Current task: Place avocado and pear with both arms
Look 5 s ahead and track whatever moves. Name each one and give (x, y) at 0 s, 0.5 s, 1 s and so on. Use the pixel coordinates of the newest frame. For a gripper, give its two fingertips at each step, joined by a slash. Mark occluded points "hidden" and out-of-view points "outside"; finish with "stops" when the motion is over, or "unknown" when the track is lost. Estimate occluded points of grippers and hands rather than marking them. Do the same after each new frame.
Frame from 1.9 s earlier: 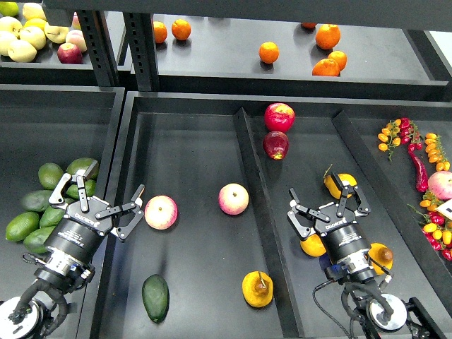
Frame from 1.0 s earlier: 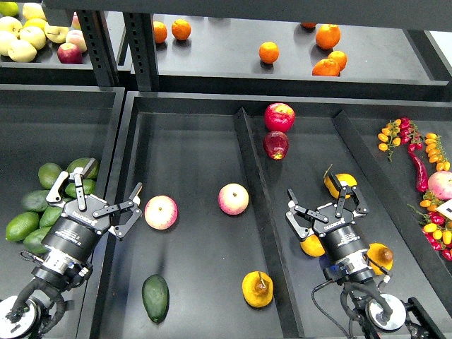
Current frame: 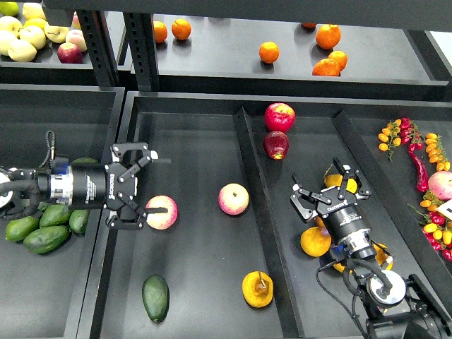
dark green avocado: (155, 298) (155, 298) (155, 298) (155, 298) (155, 298) (155, 298) (155, 298) (155, 298) (155, 286) (110, 224) (53, 222)
robot's left gripper: (168, 162)/(165, 207) (159, 239)/(129, 268) (158, 258)/(125, 282) (155, 269)/(122, 291) (155, 281)/(121, 303) (165, 281)/(132, 303) (169, 281)/(136, 302) (164, 289)/(140, 303) (158, 281)/(142, 290) (130, 212)/(115, 223) (50, 217)/(34, 232)
robot's right gripper: (333, 167)/(297, 180) (343, 165)/(307, 175) (348, 166)/(311, 175) (348, 163)/(311, 173) (349, 163)/(312, 172) (349, 162)/(312, 172) (350, 162)/(312, 171) (352, 161)/(315, 170) (353, 161)/(315, 170) (351, 163)/(314, 173) (349, 162)/(312, 171)

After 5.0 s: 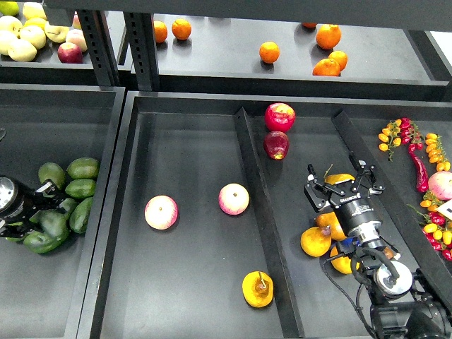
dark green avocado: (53, 222) (40, 232) (56, 262) (54, 277) (28, 276) hidden (12, 273) (10, 276) stops
robot's left gripper: (50, 217)/(34, 232) (54, 219)/(28, 246) (64, 204)/(40, 236) (85, 148)/(83, 186) (108, 86)/(133, 122) (91, 77)/(131, 104) (51, 82)/(99, 103) (48, 105)/(95, 124) (54, 107)/(101, 127) (55, 107)/(101, 127) (61, 109)/(107, 130)
robot's right gripper: (349, 162)/(312, 171) (351, 161)/(313, 171) (352, 163)/(314, 172) (351, 162)/(314, 171) (349, 160)/(312, 169) (349, 152)/(311, 162) (352, 148)/(314, 157) (342, 150)/(305, 165) (318, 162)/(307, 200) (297, 185)/(299, 224) (297, 211)/(314, 245)

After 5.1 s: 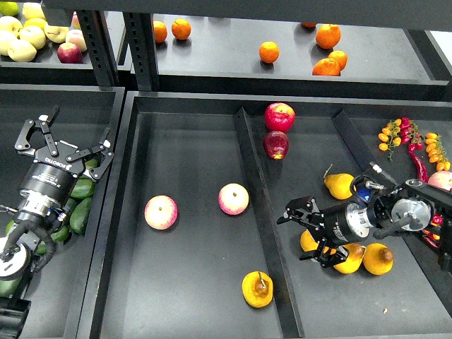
yellow pear: (257, 289) (257, 289) (257, 289) (257, 289) (257, 289) (251, 282) (252, 273) (253, 262) (257, 246) (290, 232) (309, 259)
robot's left gripper: (62, 110)/(108, 130) (69, 113)/(114, 134) (69, 112)/(114, 133) (69, 113)/(113, 134) (69, 113)/(113, 134) (69, 113)/(114, 134) (70, 113)/(114, 134) (70, 113)/(114, 134) (70, 114)/(114, 135) (71, 114)/(115, 135) (74, 114)/(118, 135)
robot's right gripper: (292, 213)/(310, 246) (279, 237)/(301, 267) (259, 247)/(281, 276) (251, 258)/(274, 287) (252, 267)/(274, 293) (250, 266)/(262, 283) (254, 263)/(263, 276) (253, 250)/(262, 263) (266, 221)/(274, 234) (308, 227)/(316, 240) (310, 244)/(319, 261)

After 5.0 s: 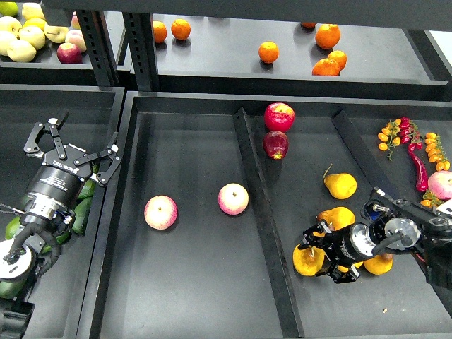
robot's left gripper: (74, 114)/(118, 135) (74, 114)/(118, 135) (74, 113)/(118, 135) (74, 110)/(119, 132) (86, 114)/(130, 138) (82, 114)/(127, 137) (81, 113)/(125, 136) (78, 122)/(123, 144) (80, 143)/(123, 165) stops
robot's right gripper: (310, 244)/(319, 261) (308, 241)/(320, 263) (306, 240)/(322, 268) (307, 227)/(324, 259) (323, 177)/(322, 213) (297, 136)/(271, 164) (340, 123)/(304, 137) (339, 164)/(303, 177) (343, 174)/(306, 186) (341, 171)/(304, 184) (342, 158)/(303, 171)

